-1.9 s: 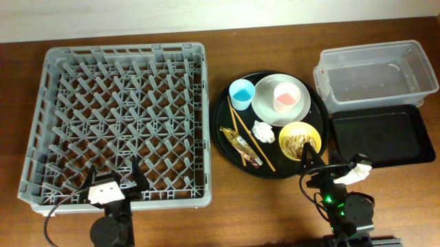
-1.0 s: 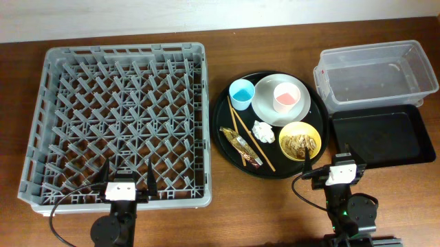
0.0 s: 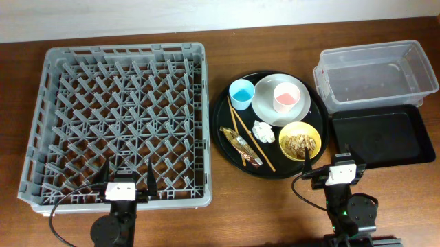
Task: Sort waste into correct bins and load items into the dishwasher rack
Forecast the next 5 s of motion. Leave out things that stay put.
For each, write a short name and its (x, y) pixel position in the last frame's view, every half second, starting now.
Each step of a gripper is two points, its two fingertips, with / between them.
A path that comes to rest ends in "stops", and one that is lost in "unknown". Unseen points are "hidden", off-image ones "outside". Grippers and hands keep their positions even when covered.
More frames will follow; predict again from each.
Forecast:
robot's left gripper: (110, 160)/(148, 161) (110, 160)/(148, 161) (110, 160)/(148, 161) (110, 160)/(148, 160) (119, 153)/(159, 162) (104, 130)/(151, 145) (145, 137)/(155, 139) (136, 150)/(171, 157) stops
robot's right gripper: (307, 149)/(345, 144) (307, 149)/(345, 144) (307, 149)/(345, 144) (307, 149)/(345, 144) (307, 149)/(345, 144) (307, 149)/(345, 144) (307, 149)/(344, 144) (289, 160)/(320, 146) (310, 137)/(349, 130) (311, 137)/(318, 137) (276, 151)/(292, 149)

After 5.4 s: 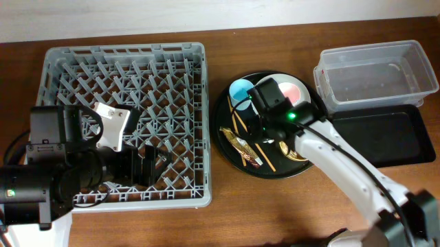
crumpled white napkin: (263, 132) (264, 133) (264, 134) (264, 134) hidden hidden hidden hidden hidden hidden (393, 84)
robot's right gripper: (253, 128)/(277, 122) (257, 134)/(278, 131) (259, 136)/(279, 133) (254, 126)/(276, 122) (253, 134)/(273, 132) (258, 135)/(268, 134) (282, 87)/(283, 87) (379, 80)/(379, 81) (359, 75)/(389, 91) (317, 101)/(321, 103) (247, 157)/(255, 153)

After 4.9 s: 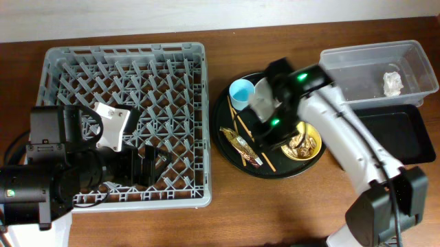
gold snack wrapper: (241, 147) (241, 147) (241, 147) (241, 147) (242, 127) (274, 46) (357, 52) (349, 83) stops
robot's left gripper: (136, 150)/(171, 157) (136, 150)/(171, 157) (136, 150)/(171, 157) (136, 150)/(171, 157) (136, 151)/(171, 157) (136, 150)/(171, 157) (136, 150)/(171, 157) (136, 150)/(171, 157) (136, 150)/(171, 157) (136, 150)/(171, 157) (148, 128)/(174, 134)
robot's right gripper: (254, 153)/(261, 150) (245, 163)/(257, 154) (247, 166)/(261, 157) (250, 166)/(260, 159) (256, 165)/(256, 165) (306, 68)/(306, 68) (345, 79)/(367, 86) (318, 74)/(322, 75) (202, 114)/(222, 110) (252, 88)/(287, 91) (351, 88)/(385, 104)

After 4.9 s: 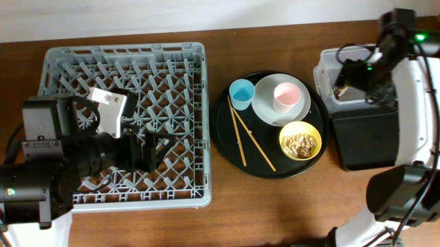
grey dishwasher rack: (118, 127) (118, 127) (118, 127) (118, 127) (116, 126) (111, 125) (107, 125) (104, 125) stops
robot's left gripper: (140, 129)/(174, 137) (191, 99)/(208, 101) (197, 109)/(216, 112) (200, 116)/(207, 117) (203, 117)/(205, 117) (195, 113)/(197, 113) (191, 112)/(193, 112) (178, 115)/(191, 113) (160, 83)/(180, 81) (116, 73)/(157, 64) (116, 73)/(157, 64)
robot's right gripper: (342, 87)/(377, 102) (358, 89)/(392, 106) (358, 89)/(392, 106) (358, 89)/(392, 106) (358, 89)/(392, 106) (358, 89)/(392, 106) (358, 89)/(392, 106) (358, 89)/(392, 106) (358, 89)/(392, 106) (358, 89)/(392, 106) (345, 107)/(346, 107)

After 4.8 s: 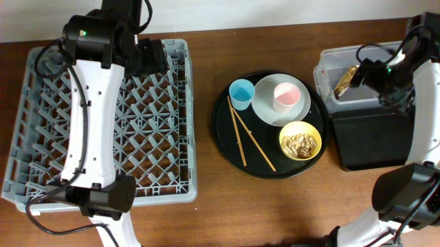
robot's right gripper: (350, 87)/(382, 107) (257, 117)/(262, 117) (208, 137)/(226, 132) (217, 130)/(217, 130) (216, 133)/(216, 133) (219, 130)/(219, 130) (228, 117)/(229, 117) (218, 128)/(218, 128) (222, 126)/(224, 126) (217, 123)/(218, 123) (217, 126)/(217, 126)

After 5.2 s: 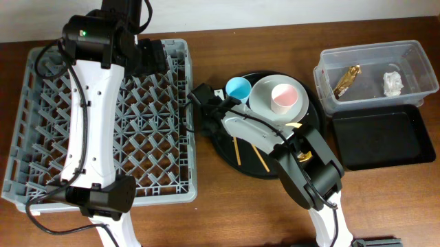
round black tray: (267, 125) (260, 125) (255, 126) stops
blue cup: (238, 92) (233, 92) (228, 92) (223, 94) hidden (221, 95) stops
pink cup: (284, 98) (277, 98) (270, 99) stops
grey plate: (278, 101) (272, 101) (265, 102) stops
yellow bowl with food scraps: (296, 142) (288, 142) (282, 143) stops
wooden chopstick: (233, 130) (227, 131) (221, 132) stops
wooden chopstick: (249, 140) (242, 140) (237, 141) stops
clear plastic bin: (375, 76) (375, 76) (375, 76) (375, 76) (375, 76) (375, 76) (375, 76) (375, 76) (375, 76) (373, 77) (353, 72)
robot's right gripper: (212, 126)/(212, 126) (202, 125)/(203, 125) (200, 126)/(200, 126) (196, 130)/(198, 130) (205, 121)/(213, 120) (349, 72)/(349, 72) (354, 70)/(354, 70) (345, 79)/(345, 79) (332, 88)/(332, 88) (323, 95)/(323, 95) (303, 97)/(303, 97)

